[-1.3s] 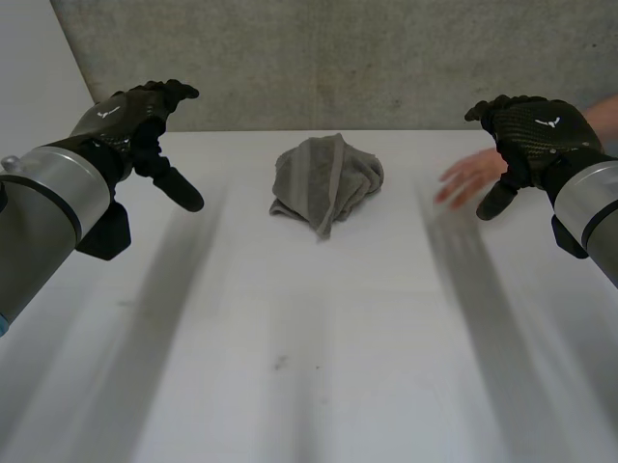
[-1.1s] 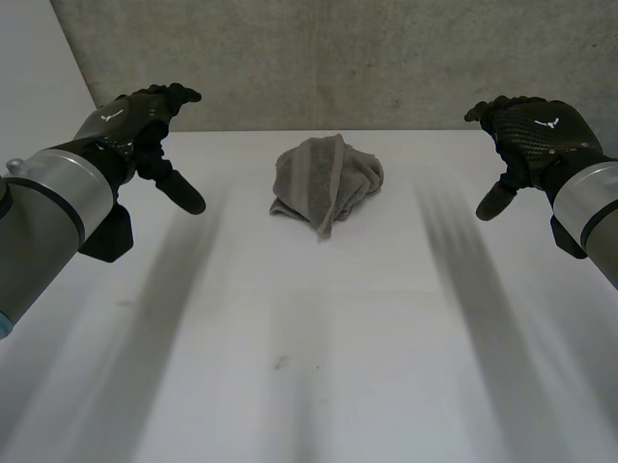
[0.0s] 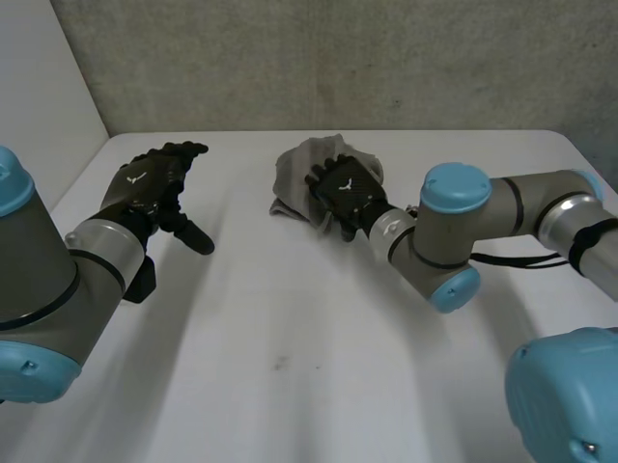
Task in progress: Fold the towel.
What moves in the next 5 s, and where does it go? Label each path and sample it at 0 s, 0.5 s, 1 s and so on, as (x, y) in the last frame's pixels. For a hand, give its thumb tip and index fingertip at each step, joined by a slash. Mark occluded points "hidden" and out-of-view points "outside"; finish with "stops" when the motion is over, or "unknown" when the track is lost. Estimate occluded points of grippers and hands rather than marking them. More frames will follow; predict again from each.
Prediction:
gray towel: (325, 183) (325, 183) (326, 183) (347, 177) (367, 171) (383, 171) (382, 197) (363, 227) (308, 201) (314, 180) (322, 277)
left robot hand: (210, 249)/(206, 149) (211, 256)/(209, 157) (212, 258)/(210, 162) (248, 273)/(245, 179) (283, 288)/(280, 195) (300, 286)/(298, 200) (243, 217)/(248, 157) (194, 182)/(205, 146) (176, 171)/(188, 137) (195, 181)/(206, 142) (227, 343)/(243, 304)
right robot hand: (347, 237)/(308, 181) (326, 231)/(306, 209) (321, 228)/(307, 211) (365, 165)/(349, 150) (410, 103)/(391, 88) (458, 52)/(436, 38) (517, 49)/(499, 34) (552, 79)/(537, 64) (510, 115)/(498, 98) (490, 130)/(479, 110) (469, 293)/(456, 277)

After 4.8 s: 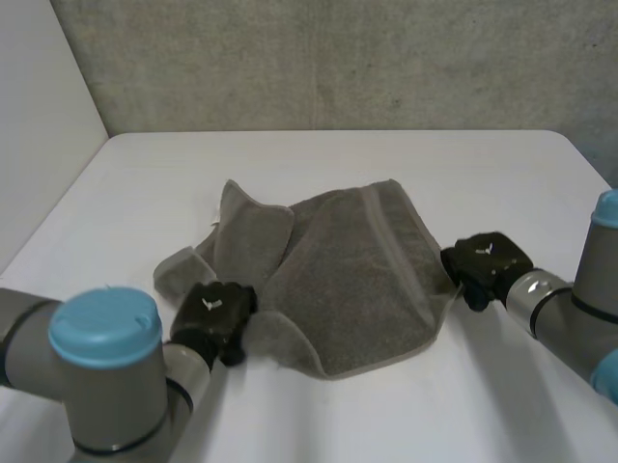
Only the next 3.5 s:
gray towel: (321, 276) (323, 279) (325, 282) (325, 282) (318, 231) (313, 199) (318, 249) (317, 224)
left robot hand: (235, 358)/(250, 317) (216, 321)/(233, 284) (197, 285)/(215, 250) (190, 276)/(205, 263) (157, 254)/(170, 236) outside (116, 177)/(126, 161) (134, 230)/(142, 217)
right robot hand: (463, 292)/(451, 276) (477, 294)/(464, 279) (490, 295)/(478, 282) (490, 297)/(478, 284) (506, 266)/(495, 253) outside (549, 134)/(537, 121) (510, 215)/(499, 203)

